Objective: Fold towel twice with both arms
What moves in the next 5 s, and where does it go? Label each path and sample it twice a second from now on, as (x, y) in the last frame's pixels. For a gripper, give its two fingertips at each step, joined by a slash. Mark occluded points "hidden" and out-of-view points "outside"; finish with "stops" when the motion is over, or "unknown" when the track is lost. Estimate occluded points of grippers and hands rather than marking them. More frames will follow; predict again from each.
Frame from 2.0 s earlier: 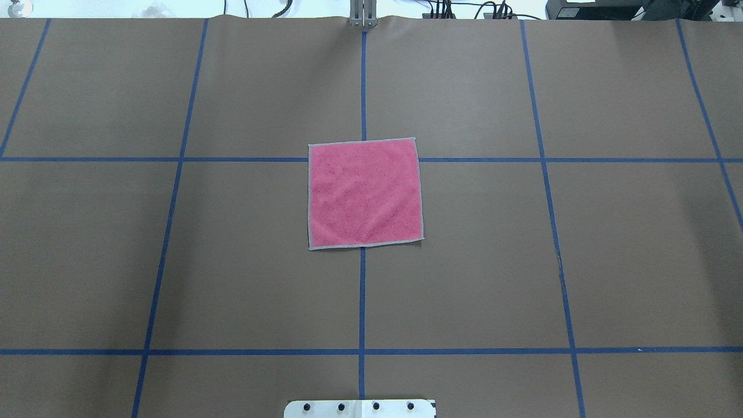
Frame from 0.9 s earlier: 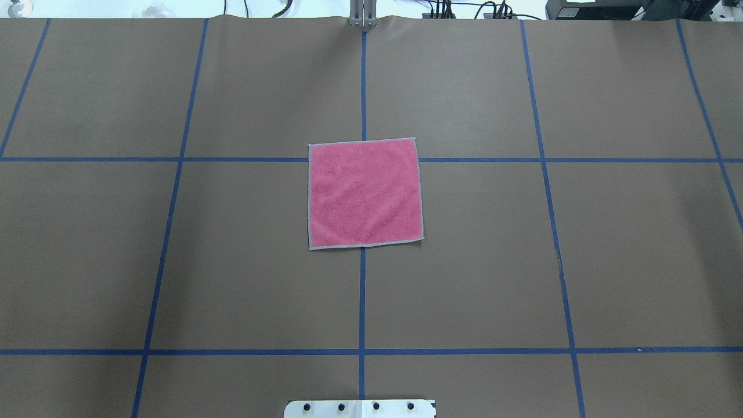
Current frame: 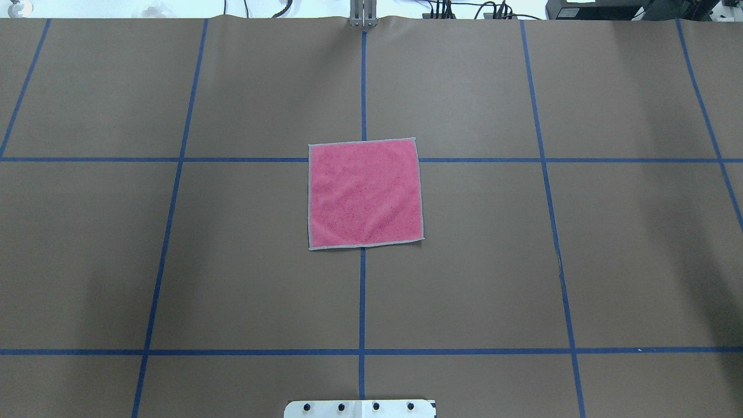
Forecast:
robot's left gripper: outside (11, 167)/(46, 167) (125, 183)/(163, 179) (195, 207)/(234, 196) (251, 221)/(288, 201) (272, 222)/(308, 199) (273, 223)/(309, 200) (273, 224)/(309, 201) (272, 225)/(309, 201) (277, 238)/(314, 216) (281, 242)/(316, 218)
robot's right gripper: outside (666, 189)/(707, 200) (569, 186)/(609, 204) (485, 190)/(523, 214) (427, 199)/(464, 226) (411, 205)/(440, 234) (408, 223)/(429, 248) (409, 229)/(421, 244) (416, 234)/(416, 234) (414, 223)/(414, 223) (414, 214)/(415, 214)

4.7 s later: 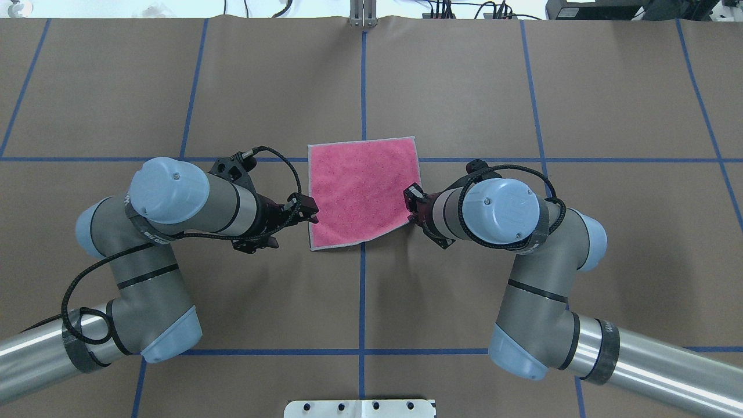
robot's left gripper: (279, 242)/(315, 219) (282, 240)/(316, 214) (298, 238)/(329, 210) (310, 242)/(339, 213) (322, 255)/(353, 226) (333, 264)/(365, 236) (340, 271)/(373, 244) (345, 268)/(378, 241) (339, 249)/(370, 222) (331, 235)/(360, 209) (328, 233)/(354, 209)
robot's right gripper: (413, 218)/(413, 218) (416, 211)/(416, 211) (418, 197)/(418, 197) (422, 184)/(422, 184) (423, 181)/(423, 181) (423, 180)/(423, 180) (421, 175)/(421, 176) (418, 171)/(418, 171) (420, 171)/(420, 171) (426, 174)/(426, 174) (428, 176)/(428, 177)

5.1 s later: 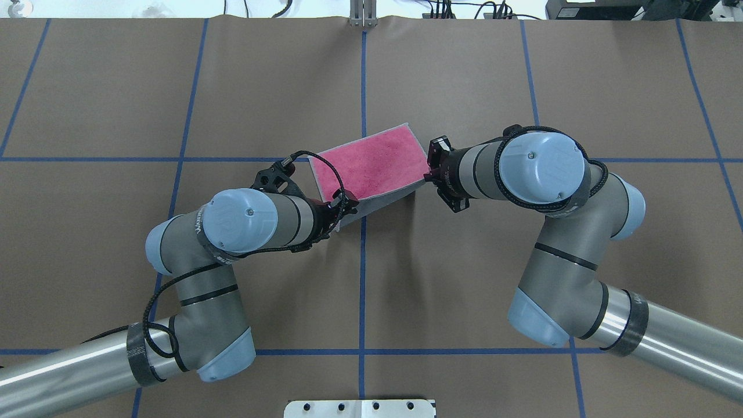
robot's left gripper: (328, 232)/(354, 209) (329, 231)/(354, 209) (327, 233)/(351, 210) (331, 238)/(359, 212) (332, 239)/(362, 211) (333, 240)/(363, 211) (333, 244)/(363, 216) (342, 254)/(376, 232) (357, 257)/(393, 240) (359, 246)/(392, 231) (353, 230)/(380, 217)
robot's right gripper: (429, 177)/(429, 177) (429, 177)/(429, 177) (429, 177)/(429, 177) (426, 181)/(426, 181) (420, 180)/(420, 180) (420, 174)/(420, 174) (424, 156)/(424, 157) (424, 151)/(424, 151) stops

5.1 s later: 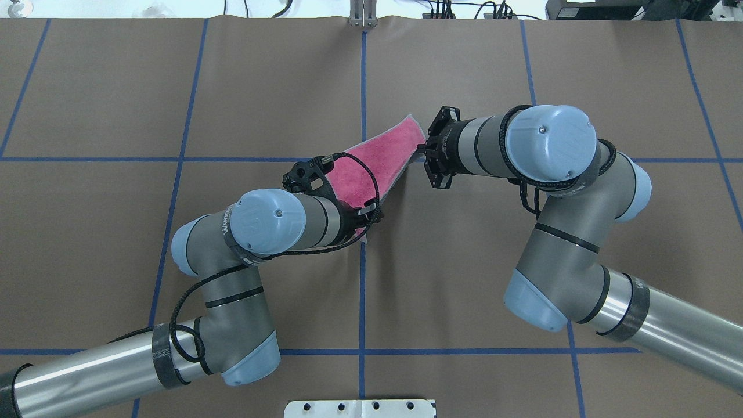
pink and grey towel: (371, 171) (371, 171) (371, 171) (371, 171) (371, 172) (372, 177) (372, 185) (373, 192) (369, 194) stops
robot's left gripper: (354, 228)/(378, 216) (354, 226)/(374, 216) (356, 226)/(371, 218) (360, 226)/(370, 221) (366, 224)/(367, 224) (360, 225)/(360, 225) (352, 226)/(353, 226) (337, 213)/(337, 213) (316, 214)/(316, 214) (315, 213)/(315, 213) (311, 196)/(312, 196)
robot's right gripper: (422, 150)/(422, 150) (422, 150)/(422, 150) (422, 150)/(422, 150) (422, 150)/(422, 150) (423, 151)/(423, 151) (425, 160)/(425, 160) (408, 200)/(408, 200) (405, 214)/(405, 214) (406, 219)/(406, 219) (403, 220)/(403, 220) (406, 212)/(406, 213)

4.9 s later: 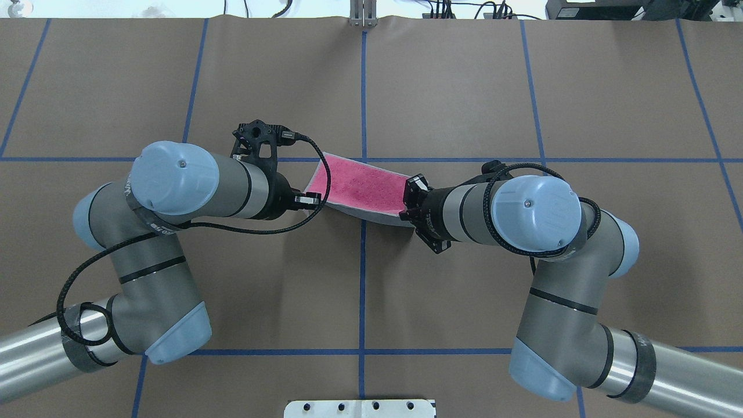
robot's left gripper: (311, 202)/(311, 202) (326, 184)/(326, 184) (331, 172)/(331, 172) (329, 165)/(330, 165) (332, 159)/(332, 159) (331, 153)/(331, 153) (330, 146)/(339, 146) (314, 130)/(355, 128) (302, 140)/(342, 136) (270, 164)/(309, 157) (280, 175)/(313, 157)
robot's right gripper: (404, 215)/(405, 215) (410, 208)/(411, 208) (416, 205)/(416, 205) (417, 196)/(417, 197) (413, 189)/(413, 189) (415, 186)/(415, 186) (414, 174)/(421, 189) (415, 147)/(435, 186) (442, 147)/(472, 180) (478, 158)/(519, 177) (516, 157)/(560, 167)

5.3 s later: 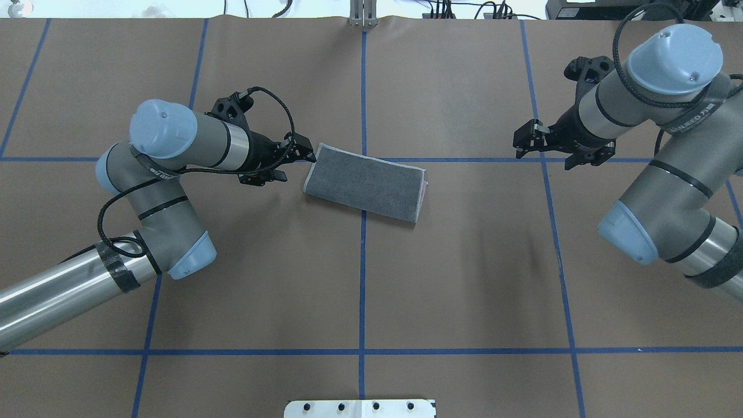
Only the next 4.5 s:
robot's left gripper: (284, 177)/(314, 158) (294, 186)/(317, 169) (296, 193)/(319, 177) (304, 196)/(323, 183) (306, 196)/(324, 184) (308, 195)/(322, 186) (304, 193)/(322, 181) stops

